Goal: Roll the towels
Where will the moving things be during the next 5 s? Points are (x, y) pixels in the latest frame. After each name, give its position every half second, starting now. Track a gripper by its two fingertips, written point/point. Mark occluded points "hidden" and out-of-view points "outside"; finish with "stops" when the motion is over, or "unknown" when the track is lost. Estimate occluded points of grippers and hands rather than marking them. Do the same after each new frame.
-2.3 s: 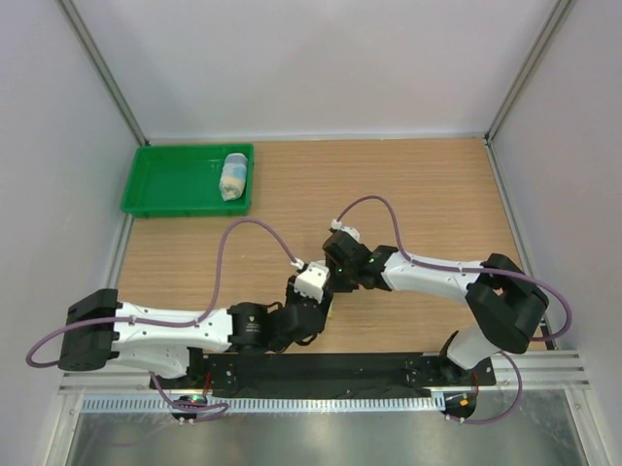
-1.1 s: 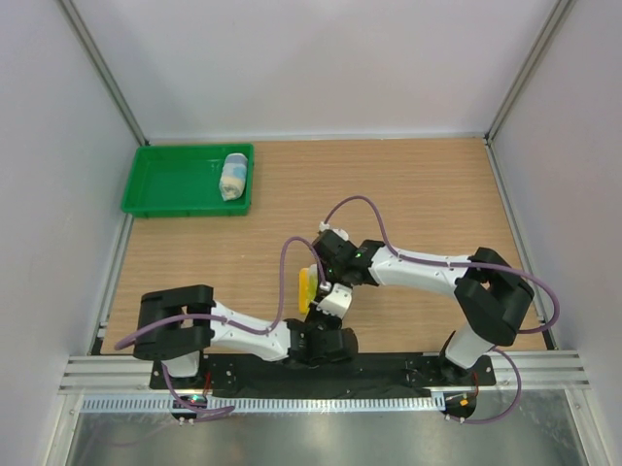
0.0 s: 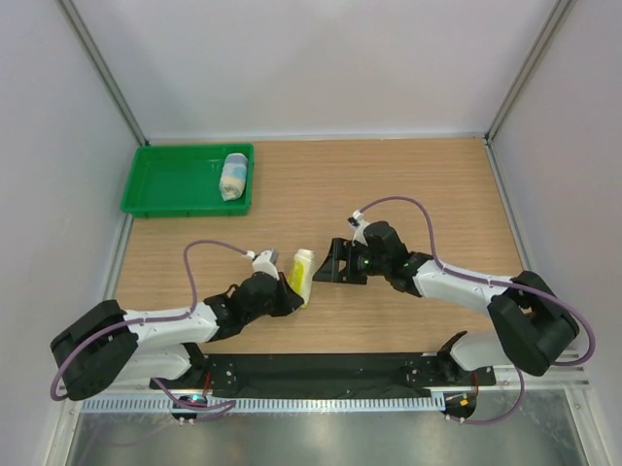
yellow and white rolled towel: (301, 278) (300, 279) (303, 281) (303, 278) (301, 268) (293, 263) (279, 260) (248, 221) (203, 165) (206, 172) (209, 174)
robot's left gripper: (302, 299)/(302, 299) (301, 302)/(301, 302) (304, 304)/(304, 303) (288, 287)/(309, 283) (278, 279)/(302, 279) (285, 273)/(301, 275) (282, 274)/(287, 275) (250, 228)/(256, 226) (203, 175)/(206, 170) (203, 173)/(207, 169) (223, 189)/(226, 186)
robot's right gripper: (314, 278)/(333, 279) (302, 284)/(318, 286) (297, 282)/(306, 284) (300, 275)/(304, 275) (297, 266)/(300, 266) (290, 264)/(291, 264) (288, 263)/(291, 265) (315, 247)/(328, 253) (321, 255)/(336, 259) (325, 262)/(340, 266) (326, 266)/(341, 269)

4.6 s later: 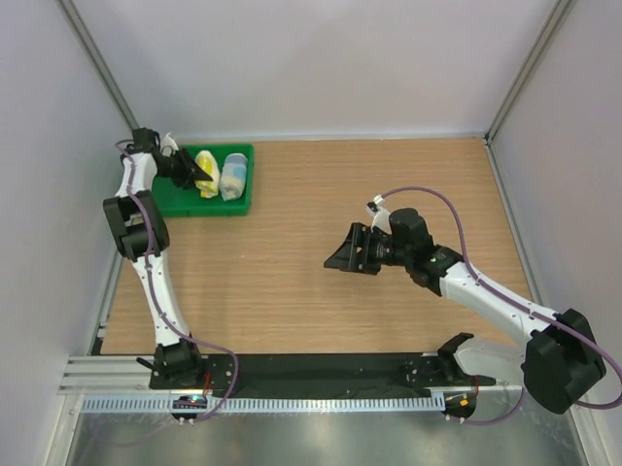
robot's left gripper: (210, 182)/(213, 179) (223, 189)/(226, 186) (214, 191)/(221, 178) (208, 191)/(220, 171) (188, 193)/(202, 172) (169, 167)/(184, 144) (150, 136)/(173, 114) (173, 176)/(207, 173) (169, 248)/(199, 233) (169, 253)/(201, 240) (173, 240)/(206, 234)
robot's right gripper: (325, 264)/(340, 267) (326, 266)/(342, 269) (327, 266)/(343, 269) (327, 264)/(344, 267) (328, 261)/(346, 264) (332, 260)/(351, 262) (332, 257)/(352, 258) (329, 261)/(350, 260) (325, 266)/(345, 263) (331, 268)/(353, 265) (329, 271)/(352, 269)

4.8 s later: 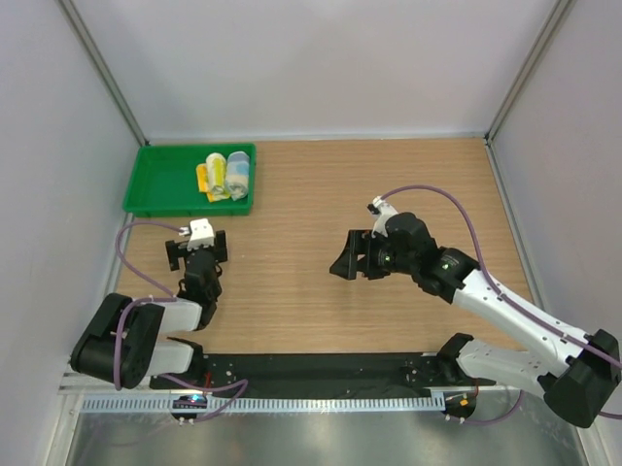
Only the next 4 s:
robot's left gripper: (176, 244)/(209, 238) (161, 235)/(194, 225) (186, 236)/(216, 230) (188, 233)/(218, 228) stops
robot's right gripper: (331, 269)/(353, 267) (327, 273)/(350, 270) (324, 272)/(347, 269) (349, 250)/(383, 242) (412, 233)/(450, 234) (428, 245)/(461, 251) (423, 231)/(453, 237) (415, 228)/(446, 232) (415, 228)/(446, 232)

